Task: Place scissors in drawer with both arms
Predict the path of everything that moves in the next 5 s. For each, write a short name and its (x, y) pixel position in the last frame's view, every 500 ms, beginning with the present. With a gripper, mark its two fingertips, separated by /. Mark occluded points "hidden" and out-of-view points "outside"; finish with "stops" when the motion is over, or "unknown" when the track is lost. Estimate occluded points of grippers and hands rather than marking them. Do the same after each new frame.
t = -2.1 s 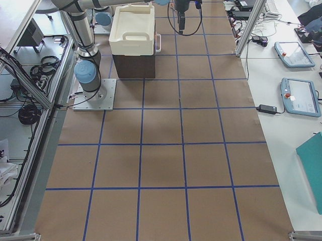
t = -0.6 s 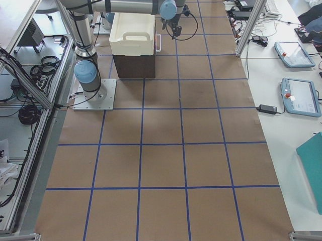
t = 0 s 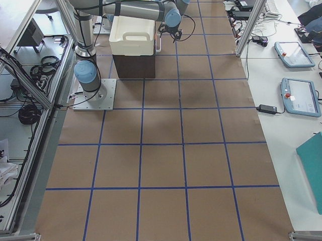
wooden drawer with white handle: (142, 46) (142, 46) (142, 46) (142, 46) (142, 46) (143, 46) (145, 45) (149, 45) (153, 46) (158, 46) (163, 46)
robot's left gripper: outside (179, 2)/(171, 3) (181, 6)/(172, 7) (180, 9)/(172, 9) (179, 9)/(171, 10) (178, 10)/(170, 10) (178, 10)/(170, 11) (178, 10)/(171, 11) (177, 10)/(172, 11) (176, 10)/(173, 10) (176, 8)/(173, 9)
robot's right gripper: (161, 37)/(173, 42) (161, 39)/(173, 42) (160, 41)/(172, 43) (159, 43)/(171, 45) (157, 45)/(169, 47) (158, 46)/(168, 48) (161, 48)/(167, 49) (165, 48)/(171, 49) (169, 47)/(175, 48) (175, 45)/(181, 46) (181, 45)/(187, 46)

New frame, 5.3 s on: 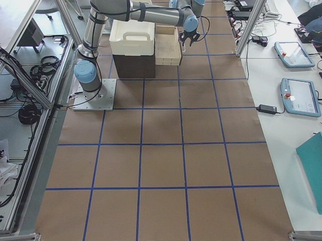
robot's left gripper: (177, 7)/(174, 7) (177, 3)/(174, 4) outside outside outside (175, 9)/(171, 9) (170, 20)/(166, 20) (169, 30)/(165, 30) (168, 36)/(164, 37) (166, 40)/(162, 41) (166, 42)/(162, 42)
robot's right gripper: (183, 46)/(189, 46) (186, 46)/(193, 47) (188, 47)/(195, 47) (189, 43)/(202, 43) (187, 34)/(201, 36) (175, 30)/(187, 38) (174, 26)/(178, 37) (174, 28)/(175, 38) stops

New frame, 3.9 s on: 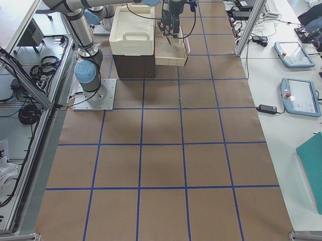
orange-handled scissors: (166, 34) (165, 37) (164, 40) (164, 43) stops
robot's left gripper: (168, 35)/(164, 35) (167, 40)/(162, 40) (166, 42)/(162, 42) (166, 42)/(162, 42) (170, 39)/(160, 40) (177, 27)/(165, 30) (184, 8)/(174, 12) outside outside outside outside

